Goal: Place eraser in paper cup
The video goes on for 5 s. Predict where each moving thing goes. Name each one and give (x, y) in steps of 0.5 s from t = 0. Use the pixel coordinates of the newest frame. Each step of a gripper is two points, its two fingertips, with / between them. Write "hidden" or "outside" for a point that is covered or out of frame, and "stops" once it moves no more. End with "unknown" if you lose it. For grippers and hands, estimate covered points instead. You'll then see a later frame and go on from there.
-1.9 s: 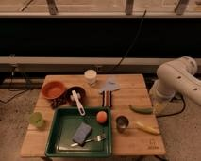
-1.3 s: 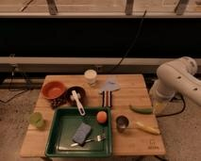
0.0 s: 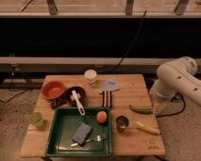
robot's right gripper: (154, 115)/(150, 96) (153, 113)/(147, 95) (137, 101)/(130, 86) (124, 98)/(116, 84) (115, 98)/(104, 87) (112, 98)/(100, 88) (114, 98)/(101, 91) (116, 101)/(103, 94) (117, 101)/(103, 95) (116, 101)/(103, 95) (116, 102)/(102, 96)

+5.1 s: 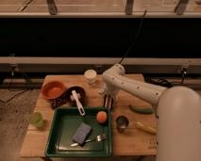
striped eraser: (109, 101) (108, 100) (109, 94) (109, 85) (109, 80) (108, 77) (106, 72) (102, 65) (98, 64) (95, 65) (94, 68)
robot's right gripper: (115, 103)/(103, 97) (111, 100)/(109, 99) (112, 93)/(111, 92) (114, 81)/(113, 80) (114, 76)/(113, 75) (113, 76)/(113, 75) (110, 69)/(109, 68) (107, 63)/(106, 62) (103, 62)/(102, 61) (100, 63)/(99, 61) (102, 68)/(95, 59)

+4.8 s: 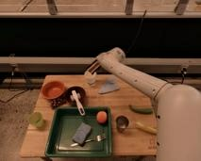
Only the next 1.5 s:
white paper cup: (91, 77) (91, 77) (94, 77) (97, 76)
robot's right gripper: (101, 66)/(97, 60) (103, 71)/(93, 58) (103, 72)/(92, 58) (103, 73)/(92, 59)

